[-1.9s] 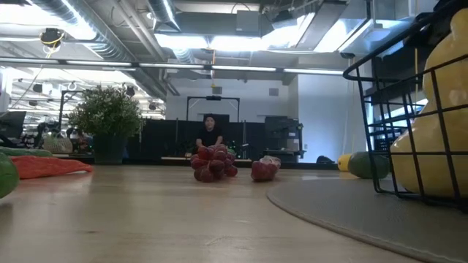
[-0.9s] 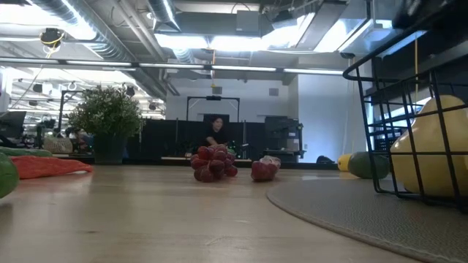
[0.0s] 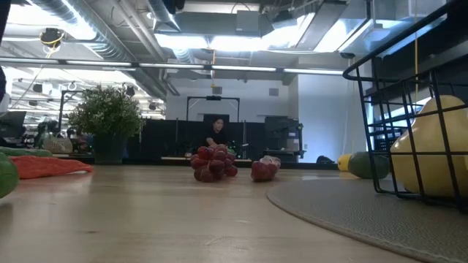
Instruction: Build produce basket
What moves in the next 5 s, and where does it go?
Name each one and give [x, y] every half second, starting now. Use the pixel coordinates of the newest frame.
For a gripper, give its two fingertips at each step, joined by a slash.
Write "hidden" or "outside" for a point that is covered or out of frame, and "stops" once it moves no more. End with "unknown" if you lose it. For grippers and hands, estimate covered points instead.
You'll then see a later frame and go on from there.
robot's left gripper: [175, 13]/[181, 9] [137, 15]/[145, 12] [101, 47]/[109, 47] [166, 79]/[174, 77] [212, 104]/[219, 100] [215, 109]/[221, 107] [205, 114]/[210, 112] [206, 132]/[210, 130] [215, 148]/[218, 146] stops

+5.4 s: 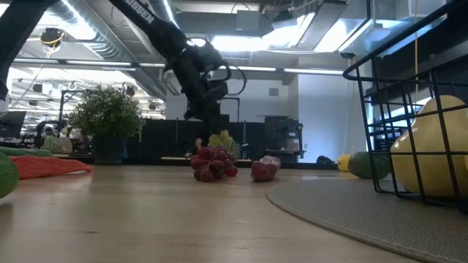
green grape bunch: [224, 146] [245, 104] [266, 62] hidden hidden [368, 0] [420, 29] [423, 38] [428, 72] [433, 106] [437, 128]
yellow pear: [437, 148] [437, 148] [437, 148] [437, 148] [437, 148] [437, 148] [437, 148] [437, 148] [443, 150] [452, 154] [465, 159]
robot's left gripper: [222, 132]/[222, 132] [233, 95]/[233, 95] [259, 48]/[259, 48] outside outside outside outside [391, 2]/[391, 2] [386, 19]/[388, 13] [383, 29]/[387, 16] [350, 18]/[352, 9]
robot's right gripper: outside outside outside [361, 2]/[363, 4] [365, 5]/[366, 7] [366, 5]/[367, 7] [366, 4]/[367, 7] [366, 4]/[367, 7] [366, 5]/[367, 7] [367, 5]/[367, 7] outside/[366, 1]

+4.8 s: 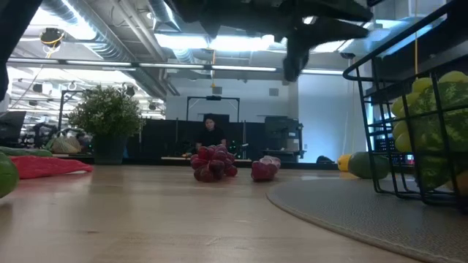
robot's left gripper: [369, 22]/[372, 10] [291, 34]/[293, 28] [196, 69]/[201, 65] [109, 87]/[115, 87] [82, 125]/[88, 127] [179, 114]/[184, 111] [233, 87]/[234, 84] [237, 86]/[237, 82] [235, 92]/[236, 89] stops
robot's right gripper: [368, 4]/[368, 7] outside outside outside outside outside [369, 19]/[370, 23] [370, 33]/[371, 36] [367, 36]/[368, 40] [360, 53]/[362, 56] [359, 49]/[361, 57]

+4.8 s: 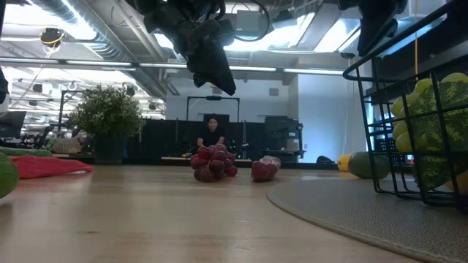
dark green avocado: [369, 165] [369, 165] [369, 165] [369, 165] [369, 165] [369, 165] [369, 165] [369, 165] [364, 164] [360, 164] [357, 164]
robot's right gripper: [357, 50]/[359, 55] [361, 43]/[363, 57] [358, 60]/[353, 69] [355, 96]/[349, 103] [362, 104]/[353, 111] [388, 113]/[379, 122] [364, 138]/[356, 142] [368, 156]/[359, 157] [362, 160]/[355, 160] [357, 160]/[353, 160] [353, 157]/[350, 158]

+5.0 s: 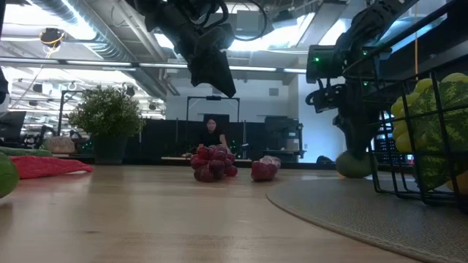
dark green avocado: [357, 164] [347, 156] [330, 119] [354, 62] [417, 4] hidden hidden hidden hidden hidden hidden
robot's left gripper: [235, 94]/[236, 92] [235, 94]/[236, 92] [227, 75]/[228, 73] [220, 63]/[221, 61] [221, 62]/[221, 60] [222, 59]/[221, 57] [221, 43]/[219, 40] [222, 47]/[220, 44] [222, 48]/[220, 46] [222, 49]/[220, 46] [221, 55]/[220, 52]
robot's right gripper: [353, 157]/[350, 158] [343, 146]/[341, 148] [321, 110]/[321, 114] [345, 52]/[344, 59] outside outside outside outside outside outside [412, 14]/[434, 21]

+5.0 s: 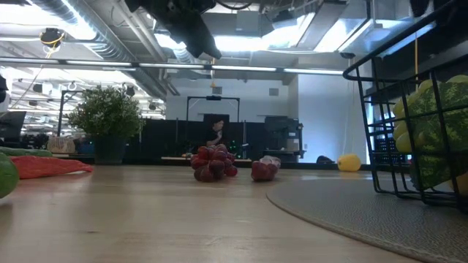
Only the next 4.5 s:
robot's left gripper: [221, 55]/[220, 52] [221, 56]/[219, 53] [219, 62]/[219, 59] [218, 69]/[218, 66] [217, 70]/[218, 67] [217, 71]/[218, 68] [214, 75]/[215, 74] stops
robot's right gripper: [412, 14]/[434, 21] [360, 51]/[373, 56] [360, 84]/[363, 86] [355, 135]/[351, 131] [351, 151]/[346, 146] [354, 153]/[350, 148] stops

